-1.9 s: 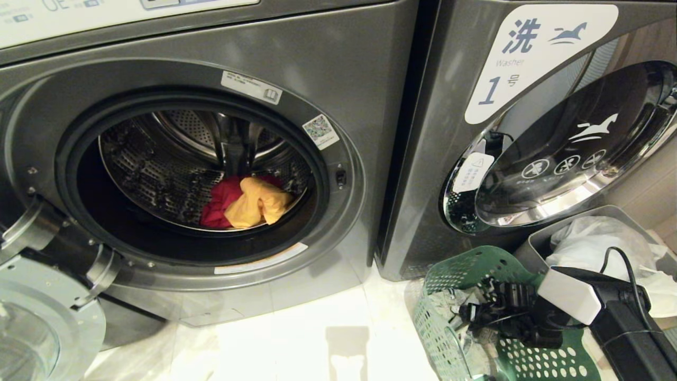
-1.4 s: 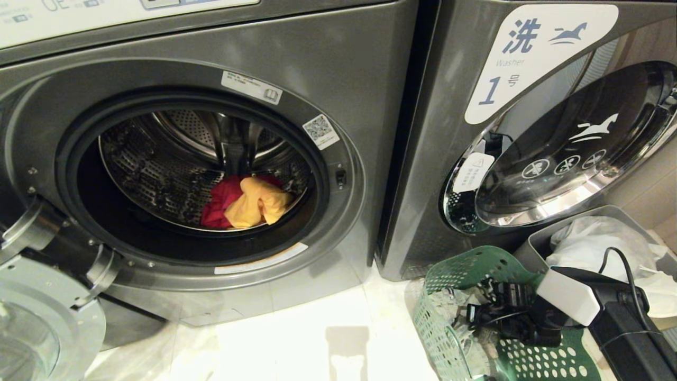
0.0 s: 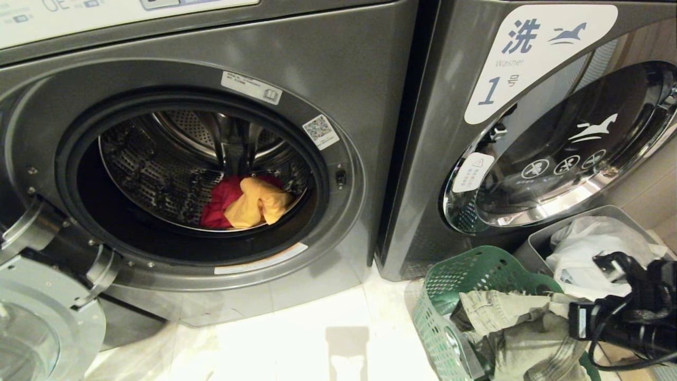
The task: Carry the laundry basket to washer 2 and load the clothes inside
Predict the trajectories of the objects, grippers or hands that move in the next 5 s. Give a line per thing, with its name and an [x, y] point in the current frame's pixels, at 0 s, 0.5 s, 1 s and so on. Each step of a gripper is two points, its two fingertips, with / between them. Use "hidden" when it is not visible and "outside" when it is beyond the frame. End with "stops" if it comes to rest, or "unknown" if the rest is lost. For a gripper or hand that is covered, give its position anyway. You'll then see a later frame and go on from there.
grey-green jeans: [524, 341] [588, 301] [597, 218] [554, 229] [526, 211] [515, 247] [511, 258] [508, 263] [501, 266] [476, 252] [467, 246]
robot's right gripper: [554, 303]/[557, 303] [658, 237]/[663, 236] outside [652, 105]/[656, 100] [552, 115]/[557, 110] [523, 145]/[527, 139] [522, 154]/[526, 149] [528, 194]/[532, 191] [507, 206]/[511, 204] [485, 168]/[488, 167] [456, 156]/[460, 155]

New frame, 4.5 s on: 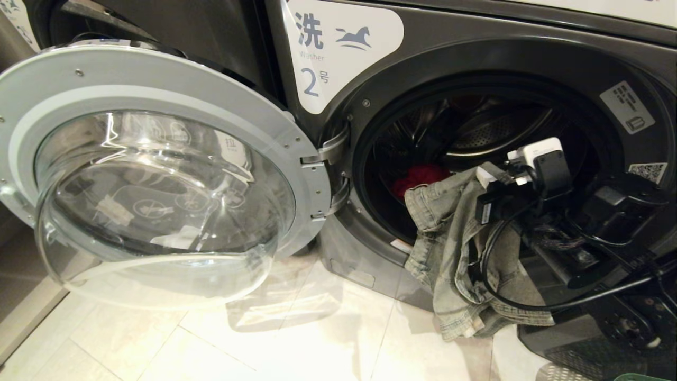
grey-green jeans: [474, 251] [466, 246] [461, 235] [459, 226] [460, 231] [462, 231] [463, 230] [463, 228] [462, 226] stops
robot's right gripper: [483, 168]/[486, 167] [455, 154]/[458, 154] [443, 124]/[446, 124] [455, 120]/[458, 120] [446, 143]/[449, 143] [442, 168]/[444, 167] [440, 169]/[444, 169] [435, 173]/[462, 172] [437, 182]/[476, 179] [449, 229]/[498, 222] [445, 264]/[496, 251]

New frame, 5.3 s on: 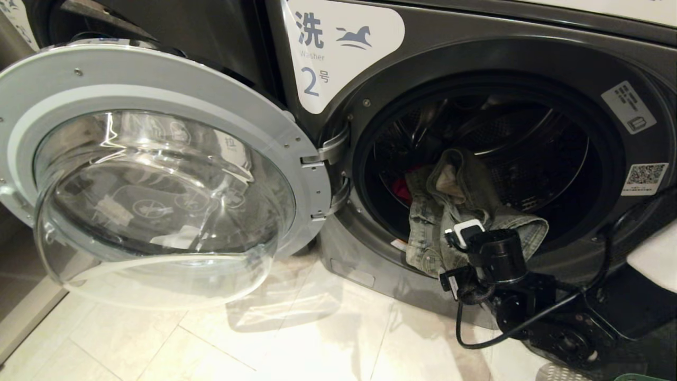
grey-green jeans: [467, 220] [467, 219] [466, 215] [465, 208] [460, 200] [454, 192] [449, 186] [442, 191] [446, 196] [452, 201] [457, 206]
robot's right gripper: [444, 266]/[495, 254] [451, 241]/[484, 234] [463, 241]/[467, 240] [460, 199]/[463, 198] [456, 131]/[459, 131] [453, 122]/[457, 122] [443, 121]/[470, 121] [423, 138]/[462, 139] [410, 169]/[451, 171] [421, 172]/[466, 175] [433, 194]/[483, 194]

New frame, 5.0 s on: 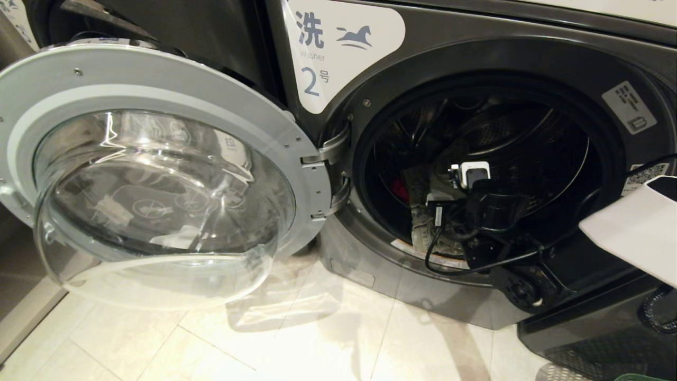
grey-green jeans: [457, 206] [459, 207] [460, 207] [461, 204] [463, 199] [464, 192] stops
robot's right gripper: [433, 194]/[483, 194] [441, 230]/[493, 226] [437, 256]/[486, 248] [429, 247]/[475, 241] [436, 205]/[480, 206] [461, 176]/[504, 183] [462, 149]/[507, 160] [446, 188]/[497, 190] [487, 246]/[551, 239] [552, 319]/[625, 306] [596, 316]/outside

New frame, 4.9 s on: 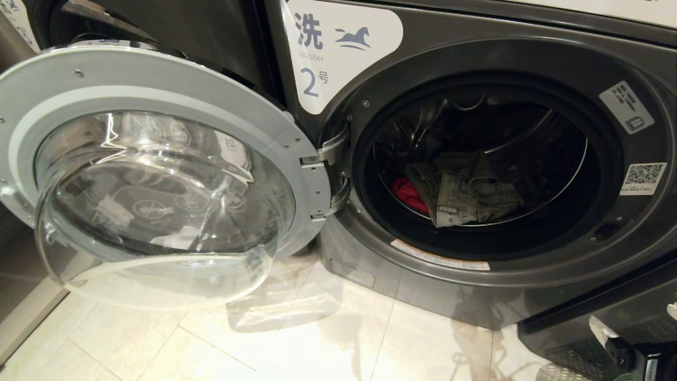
grey-green jeans: [463, 190] [463, 190] [463, 190] [463, 190] [463, 190] [463, 190] [463, 191] [463, 191] [462, 192] [455, 207] [451, 218]
robot's right gripper: [594, 316]/[676, 309] [605, 329]/outside [651, 343]/[660, 342] outside outside outside outside outside stops

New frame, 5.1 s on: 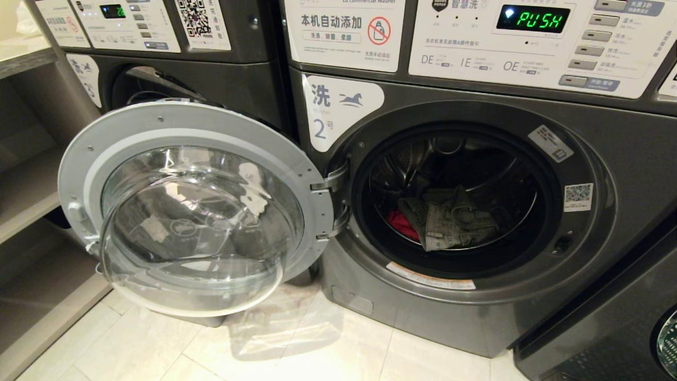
grey-green jeans: [451, 219] [450, 219] [400, 213] [366, 207] [366, 200] [364, 185] stops
robot's left gripper: outside outside outside outside outside outside outside outside outside [17, 88]/[19, 87] [29, 111]/[31, 110]

